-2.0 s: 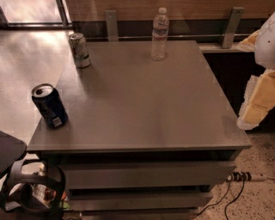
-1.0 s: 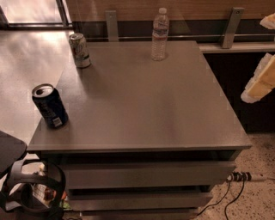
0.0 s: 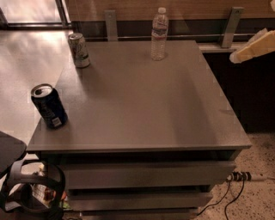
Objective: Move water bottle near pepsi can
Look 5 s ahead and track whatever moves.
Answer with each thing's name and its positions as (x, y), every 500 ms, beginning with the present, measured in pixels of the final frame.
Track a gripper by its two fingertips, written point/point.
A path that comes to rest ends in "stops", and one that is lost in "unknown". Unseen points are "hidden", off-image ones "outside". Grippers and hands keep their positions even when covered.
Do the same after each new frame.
robot gripper: (233, 58)/(272, 4) (222, 52)/(259, 8) (212, 47)/(246, 9) (202, 44)/(234, 9) (183, 42)/(213, 12) (174, 40)/(203, 15) (167, 38)/(195, 18) (158, 38)/(185, 19) (153, 37)/(175, 21) (149, 36)/(163, 24) (150, 34)/(153, 28)

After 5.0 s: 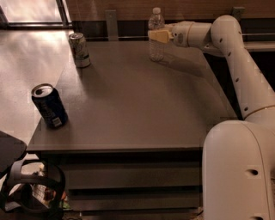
clear plastic water bottle: (156, 36) (155, 36) (155, 31) (155, 27) (150, 33) (145, 43) (138, 58) (129, 65) (124, 67) (115, 74) (103, 82)
robot gripper: (150, 34)/(153, 28) (148, 34)/(152, 28) (149, 29)/(152, 23) (148, 27)/(151, 20) (143, 33)/(147, 25) (138, 42)/(142, 33) (131, 59)/(135, 49) (121, 67)/(126, 56) (116, 70)/(121, 58) (106, 77)/(111, 65) (94, 85)/(99, 72)

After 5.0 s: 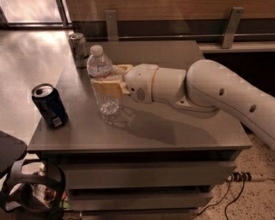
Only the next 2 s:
clear plastic water bottle: (103, 82) (96, 90) (92, 93) (90, 94) (88, 95)
robot gripper: (94, 85)/(99, 72) (87, 93)/(92, 79) (82, 96)/(88, 83) (80, 98)/(86, 84) (78, 100)/(84, 85)

